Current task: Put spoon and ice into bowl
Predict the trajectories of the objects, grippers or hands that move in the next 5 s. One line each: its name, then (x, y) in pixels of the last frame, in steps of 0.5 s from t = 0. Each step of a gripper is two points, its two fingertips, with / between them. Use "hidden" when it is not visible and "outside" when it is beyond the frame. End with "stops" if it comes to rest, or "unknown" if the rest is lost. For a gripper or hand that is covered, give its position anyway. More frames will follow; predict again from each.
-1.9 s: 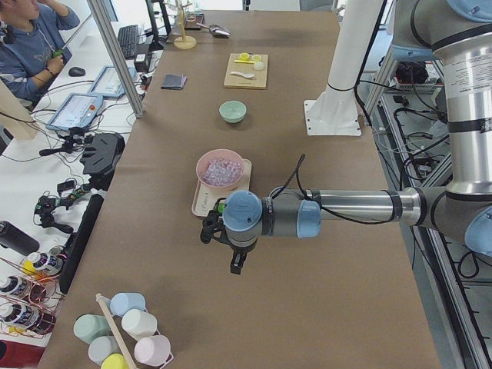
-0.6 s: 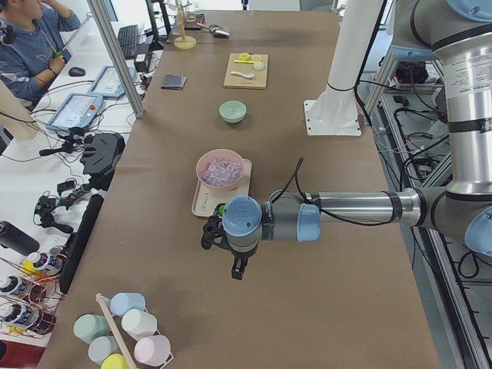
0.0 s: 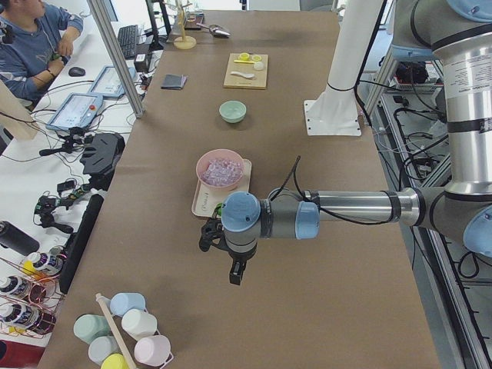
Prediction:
robot's left gripper: (238, 277)/(247, 249) (240, 279)/(248, 251) (241, 280)/(249, 252) (240, 278)/(248, 250) (231, 266)/(241, 239) (221, 232)/(228, 206) (214, 202)/(219, 179) (215, 177)/(218, 157) (219, 163)/(221, 145) (221, 161)/(223, 143) (223, 160)/(224, 143)
robot's right gripper: (245, 7)/(243, 1) (245, 7)/(242, 0) (246, 7)/(244, 1) (246, 7)/(244, 2) (245, 7)/(242, 2) (244, 11)/(241, 7) (240, 22)/(239, 17) (238, 41)/(238, 35) (239, 57)/(241, 51) (239, 68)/(241, 62) (239, 73)/(241, 68)

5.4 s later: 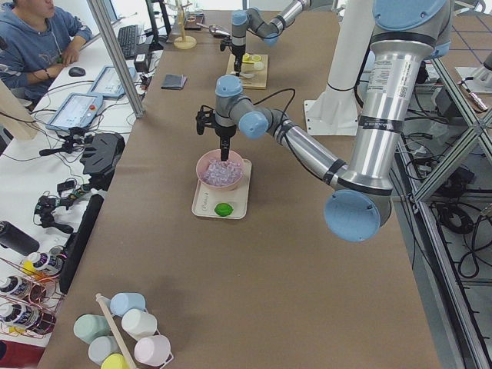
white spoon: (243, 75) (240, 76) (237, 77) (233, 87) (229, 101) (229, 107) stops
robot's left gripper: (224, 160)/(224, 143) (224, 162)/(224, 144) (226, 164)/(226, 147) (228, 166)/(227, 149) (228, 165)/(228, 148) (233, 164)/(232, 148) (234, 171)/(233, 155) (233, 175)/(231, 161) (232, 177)/(230, 164) (231, 179)/(230, 166) (231, 179)/(230, 169)
robot's right gripper: (239, 75)/(240, 71) (239, 75)/(239, 74) (233, 77)/(234, 76) (227, 91)/(228, 90) (225, 101)/(226, 100) (221, 100)/(228, 97) (223, 85)/(231, 81) (222, 78)/(231, 74) (222, 66)/(229, 62) (225, 43)/(231, 40) (227, 28)/(232, 24)

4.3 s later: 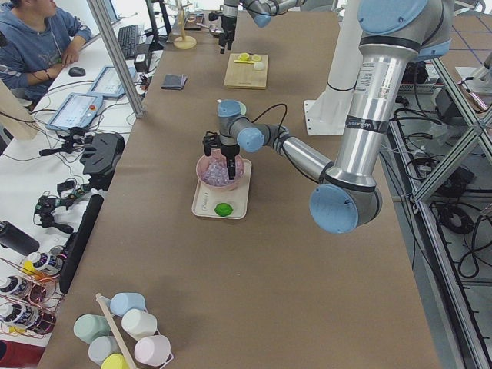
robot's left gripper: (231, 179)/(230, 165) (231, 179)/(230, 168) (231, 180)/(230, 169) (230, 177)/(229, 175) (228, 174)/(228, 173) (224, 171)/(223, 168) (220, 172)/(219, 168) (222, 175)/(221, 166) (226, 176)/(225, 167) stops
robot's right gripper: (223, 52)/(230, 48) (226, 33)/(231, 30) (228, 25)/(232, 22) (228, 23)/(233, 20) (229, 23)/(233, 20) (228, 23)/(233, 20) (229, 22)/(233, 20) (230, 21)/(235, 18) (234, 17)/(238, 14) stops

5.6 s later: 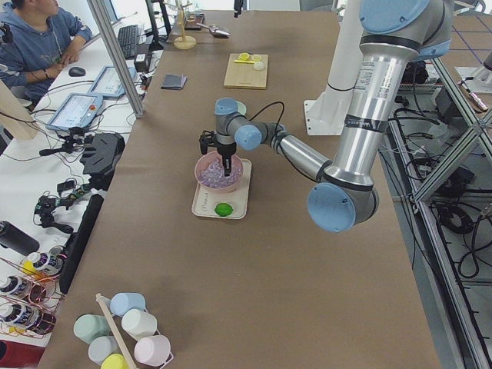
clear ice cube: (228, 175) (225, 153) (224, 129) (229, 108) (230, 115) (230, 115) (230, 115) hidden hidden hidden (230, 115)
robot's left gripper: (227, 175)/(227, 171) (226, 159)/(226, 154) (224, 126)/(224, 122) (228, 104)/(228, 101) (228, 106)/(227, 97) (222, 125)/(223, 111) (212, 152)/(218, 138) (208, 207)/(221, 187) (226, 238)/(237, 215) (231, 245)/(240, 220) (231, 244)/(239, 218)
robot's right gripper: (237, 16)/(241, 12) (238, 13)/(241, 10) (240, 7)/(242, 4) (244, 1)/outside (245, 0)/outside (245, 0)/outside outside stops

